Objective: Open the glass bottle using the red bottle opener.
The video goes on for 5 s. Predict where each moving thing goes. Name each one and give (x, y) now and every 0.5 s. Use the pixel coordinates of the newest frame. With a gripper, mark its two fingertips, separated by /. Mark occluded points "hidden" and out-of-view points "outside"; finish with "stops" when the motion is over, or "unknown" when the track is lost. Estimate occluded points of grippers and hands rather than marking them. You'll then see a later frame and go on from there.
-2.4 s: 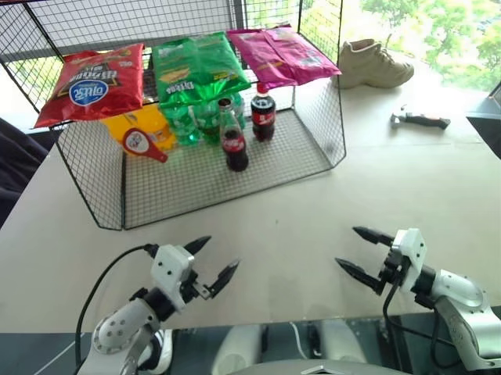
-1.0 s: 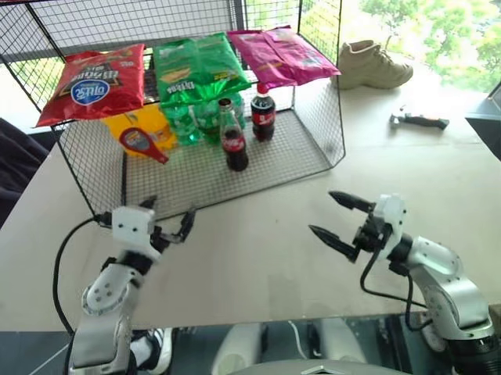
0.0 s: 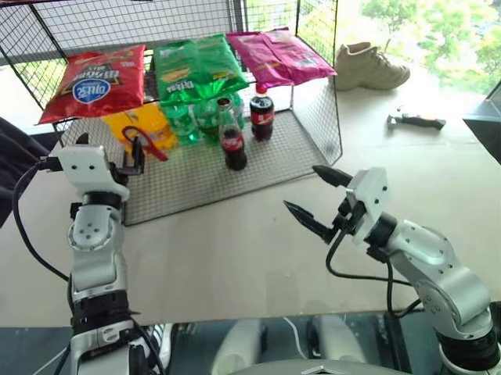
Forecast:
red bottle opener: (143, 145) (143, 145) (143, 145) (143, 145) (147, 140) (169, 144) (225, 163) (265, 185) (273, 194) (268, 211) (304, 193)
left gripper: (85, 133)/(137, 135) (102, 132)/(146, 132) (118, 133)/(153, 132) (133, 134)/(154, 131) (145, 130)/(152, 129) (167, 134)/(173, 132) (228, 152)/(234, 150) (273, 175)/(279, 174) (284, 186)/(289, 186) (284, 185)/(287, 191) (255, 194)/(261, 205)
right gripper: (312, 166)/(283, 201) (313, 167)/(283, 199) (311, 167)/(282, 200) (310, 167)/(281, 200) (310, 167)/(282, 201) (307, 166)/(279, 201) (287, 189)/(265, 221) (269, 206)/(257, 228) (268, 212)/(263, 222) (265, 230)/(261, 236) (297, 208)/(294, 211)

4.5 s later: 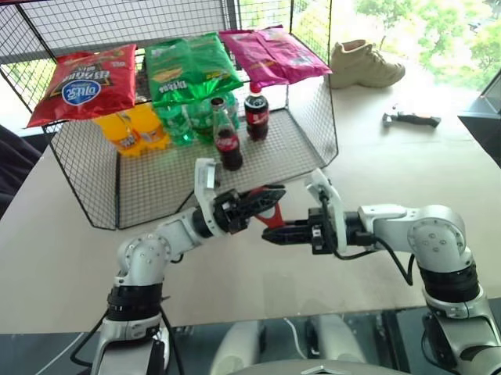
red bottle opener: (268, 211) (304, 193) (334, 166) (331, 166) (322, 169) (317, 172) (316, 172) (319, 167) (361, 135) stops
glass cola bottle: (233, 139) (233, 139) (233, 139) (233, 139) (233, 139) (233, 139) (231, 137) (243, 145) (265, 186) (267, 191) (267, 192)
red metal bottle cap: (225, 102) (225, 102) (225, 102) (225, 102) (225, 102) (225, 102) (223, 101) (234, 110) (261, 149) (267, 160) (266, 160)
left gripper: (284, 185)/(287, 191) (255, 194)/(261, 205) (211, 157)/(241, 170) (210, 144)/(241, 159) (215, 134)/(246, 146) (222, 131)/(251, 140) (227, 126)/(251, 133) (240, 134)/(266, 141) (266, 173)/(291, 188) (265, 164)/(297, 194) (265, 160)/(297, 189)
right gripper: (265, 230)/(261, 236) (297, 208)/(294, 211) (328, 175)/(323, 179) (325, 174)/(320, 178) (316, 178)/(312, 181) (312, 180)/(307, 183) (311, 180)/(306, 183) (314, 177)/(309, 179) (355, 145)/(348, 146) (353, 145)/(347, 147) (352, 146)/(346, 148)

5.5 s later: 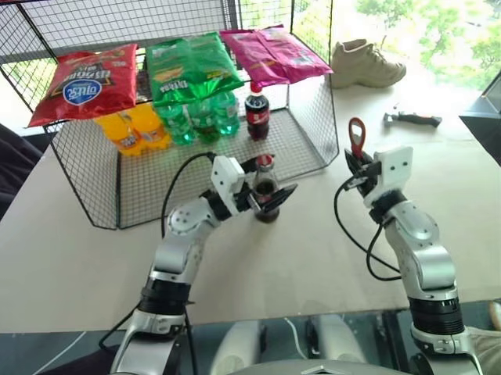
red bottle opener: (357, 139) (354, 139) (335, 144) (285, 162) (278, 164) (273, 164) (272, 159) (276, 145) (279, 130) (280, 137) (295, 151)
red metal bottle cap: (265, 159) (264, 161) (264, 162) (265, 162) (265, 163) (263, 163) (264, 160) (269, 145) (273, 130) (266, 277) (253, 295)
left gripper: (265, 155)/(297, 184) (272, 159)/(296, 183) (277, 161)/(293, 181) (278, 161)/(294, 178) (277, 162)/(294, 179) (275, 162)/(292, 179) (274, 162)/(291, 179) (275, 162)/(291, 179) (276, 161)/(292, 179) (263, 167)/(293, 192) (255, 183)/(282, 210)
right gripper: (351, 148)/(344, 149) (348, 148)/(342, 149) (332, 151)/(326, 153) (289, 155)/(286, 162) (284, 151)/(284, 161) (278, 150)/(279, 159) (275, 143)/(277, 154) (279, 129)/(280, 140) (283, 115)/(283, 127) (284, 125)/(284, 136) (296, 144)/(295, 154)

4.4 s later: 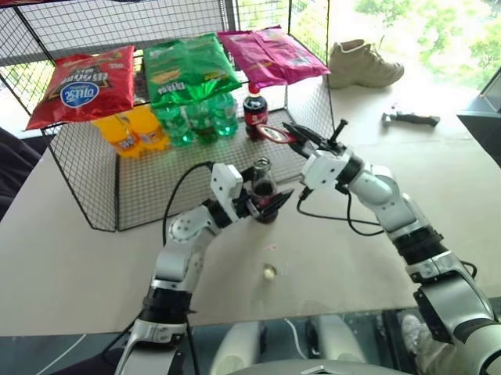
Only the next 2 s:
red bottle opener: (278, 135) (287, 145) (324, 175) (336, 201) (341, 212)
red metal bottle cap: (269, 273) (253, 295) stops
left gripper: (265, 164)/(294, 189) (258, 177)/(287, 203) (241, 209)/(262, 236) (204, 225)/(229, 247) (184, 236)/(211, 254)
right gripper: (283, 123)/(283, 134) (289, 135)/(289, 147) (324, 177)/(317, 182) (362, 210)/(347, 230) (390, 223)/(371, 250)

